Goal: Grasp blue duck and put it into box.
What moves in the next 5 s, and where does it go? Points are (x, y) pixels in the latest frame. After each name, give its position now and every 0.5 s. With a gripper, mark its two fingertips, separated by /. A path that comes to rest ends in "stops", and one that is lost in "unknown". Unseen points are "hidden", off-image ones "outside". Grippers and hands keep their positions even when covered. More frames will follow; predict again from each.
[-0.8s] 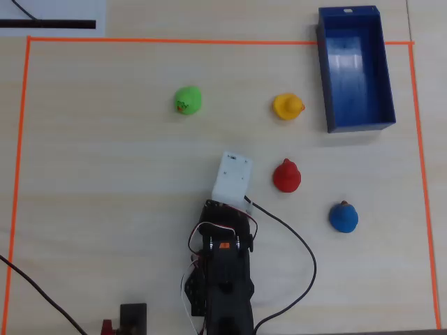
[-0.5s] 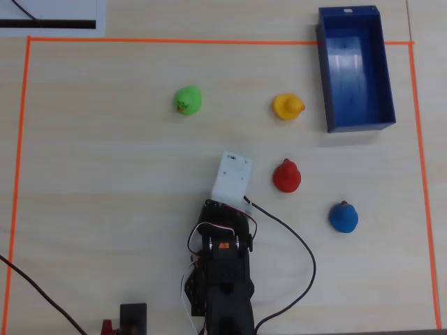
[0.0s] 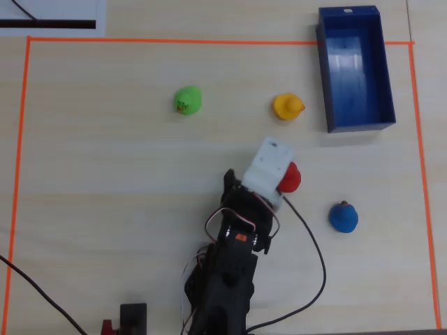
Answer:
blue rubber duck: (344, 217) hidden hidden (344, 217) hidden hidden (386, 96) (366, 84) (347, 72) (335, 65) (335, 65)
gripper: (256, 182)/(238, 170) (395, 207)/(381, 172) (383, 233)/(367, 199) (357, 229)/(339, 197) (356, 222)/(351, 212) (366, 200)/(365, 195) (387, 93)/(385, 87) (375, 80)/(364, 55) (303, 94)/(301, 92) (214, 197)/(214, 197) (215, 206)/(215, 206)

